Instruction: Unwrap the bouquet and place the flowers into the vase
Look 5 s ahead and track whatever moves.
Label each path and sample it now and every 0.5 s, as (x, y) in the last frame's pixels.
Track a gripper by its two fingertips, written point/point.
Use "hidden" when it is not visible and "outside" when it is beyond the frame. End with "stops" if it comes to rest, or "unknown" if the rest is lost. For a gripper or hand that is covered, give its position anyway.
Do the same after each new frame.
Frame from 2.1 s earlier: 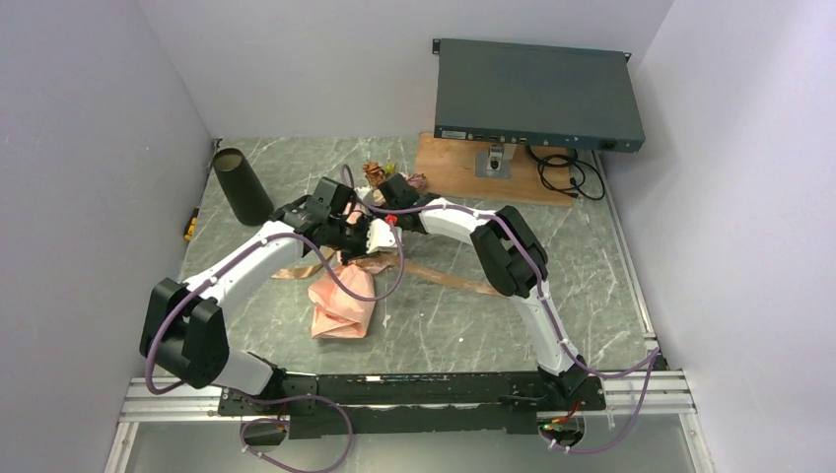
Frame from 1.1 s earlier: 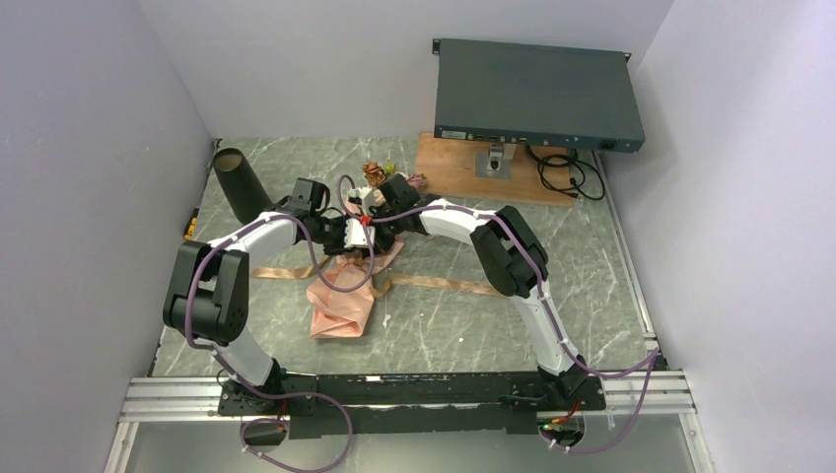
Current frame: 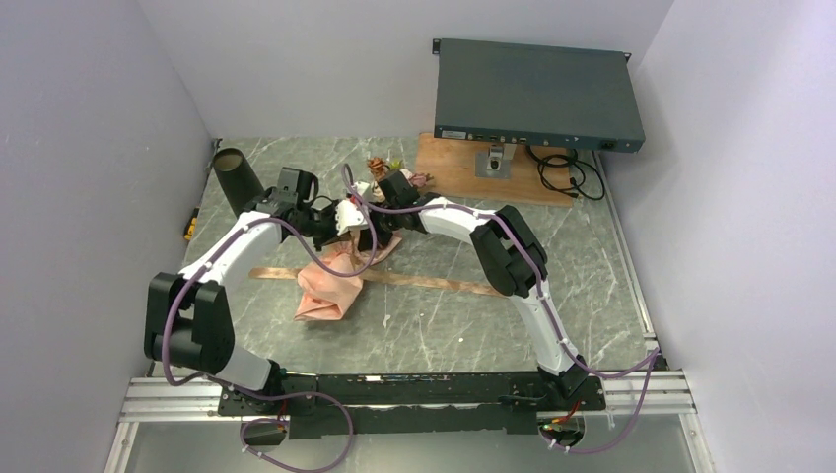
robot's left gripper: (351, 238)/(351, 238) (360, 272)/(360, 272) (372, 299)/(371, 306) (355, 251)/(355, 252) (355, 259)/(356, 264) (353, 273)/(352, 283) (353, 281)/(349, 288) (333, 302)/(329, 312) (344, 256)/(344, 259) (352, 259)/(352, 264) (369, 262)/(368, 266)

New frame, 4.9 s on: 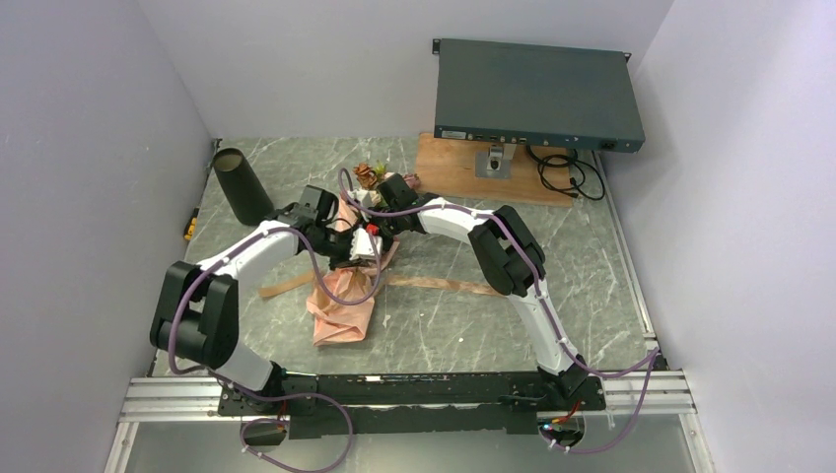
robot's left gripper: (369, 261)/(369, 265) (364, 271)/(362, 276) (359, 268)/(358, 275) (353, 267)/(353, 273) (351, 267)/(351, 267) (344, 258)/(344, 258) (339, 247)/(339, 247) (340, 249)/(340, 249) (345, 249)/(345, 249) (349, 252)/(349, 252) (337, 253)/(339, 252)

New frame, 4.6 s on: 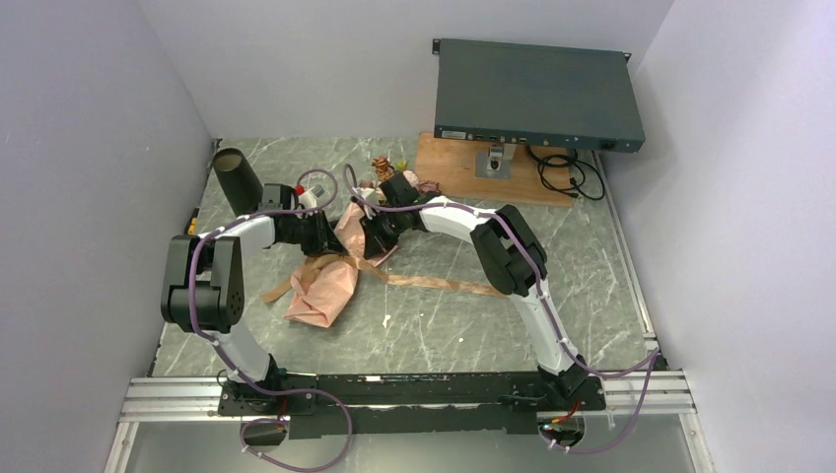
robot's right gripper: (366, 258)/(366, 257) (366, 258)/(367, 258) (363, 262)/(371, 253) (353, 260)/(360, 252) (385, 279)/(385, 279) (379, 271)/(383, 265) (359, 237)/(365, 232) (360, 253)/(366, 249) (363, 255)/(368, 250) (364, 255)/(369, 250) (371, 261)/(376, 255)

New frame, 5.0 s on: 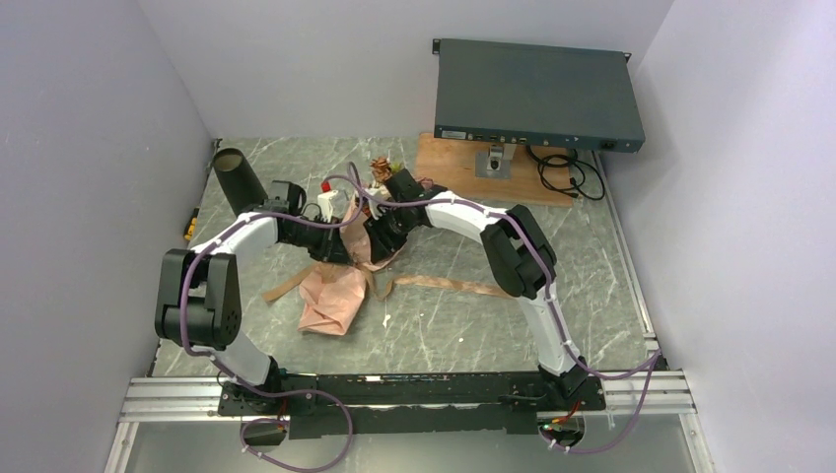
robot's left gripper: (354, 262)/(354, 262) (352, 269)/(352, 269) (357, 246)/(357, 246) (351, 266)/(351, 266) (380, 274)/(380, 274) (341, 272)/(341, 272) (324, 252)/(333, 255) (359, 244)/(362, 249) (353, 259)/(360, 269) (349, 242)/(361, 255) (347, 229)/(361, 242)
robot's right gripper: (372, 261)/(377, 256) (353, 238)/(357, 235) (356, 248)/(356, 248) (357, 250)/(357, 250) (359, 253)/(359, 252) (361, 253)/(361, 253) (361, 255)/(361, 255) (361, 256)/(361, 255) (365, 258)/(365, 257) (362, 258)/(365, 254) (366, 250)/(371, 245)

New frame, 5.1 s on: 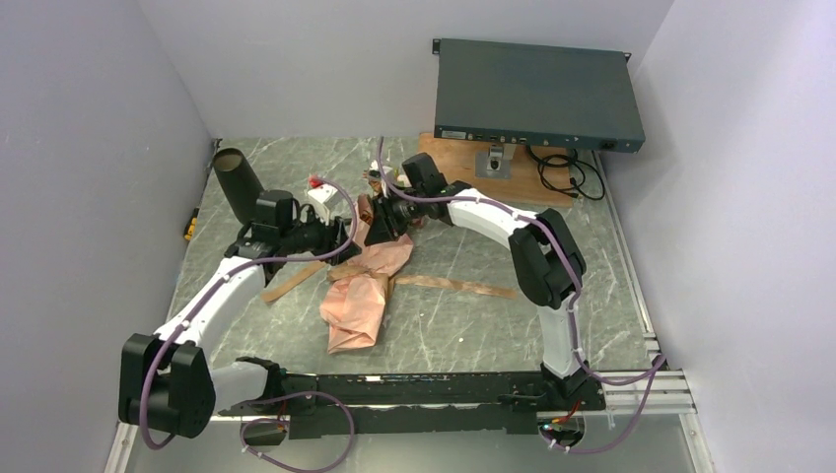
robot's left gripper: (351, 241)/(361, 250) (365, 260)/(367, 265) (375, 271)/(376, 276) (373, 269)/(373, 280) (368, 274)/(368, 274) (359, 267)/(360, 272) (370, 265)/(372, 274) (357, 257)/(360, 265) (351, 241)/(354, 247) (371, 263)/(374, 277) (367, 257)/(374, 281)
robot's right gripper: (364, 244)/(367, 241) (367, 265)/(368, 265) stops

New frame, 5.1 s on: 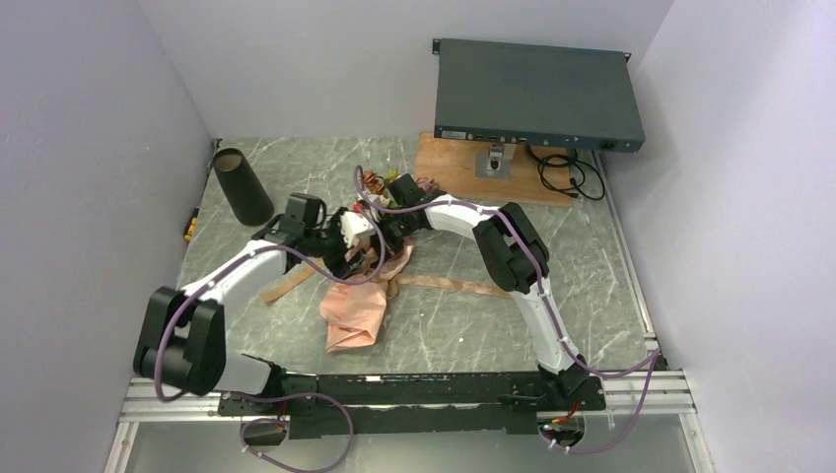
robot's left gripper: (354, 243)/(365, 270) (369, 255)/(369, 257) (371, 266)/(372, 272) (369, 265)/(370, 271) (363, 265)/(363, 265) (353, 258)/(353, 258) (344, 230)/(351, 236) (367, 239)/(367, 246) (366, 253)/(365, 264) (359, 259)/(359, 259) (348, 260)/(348, 260)

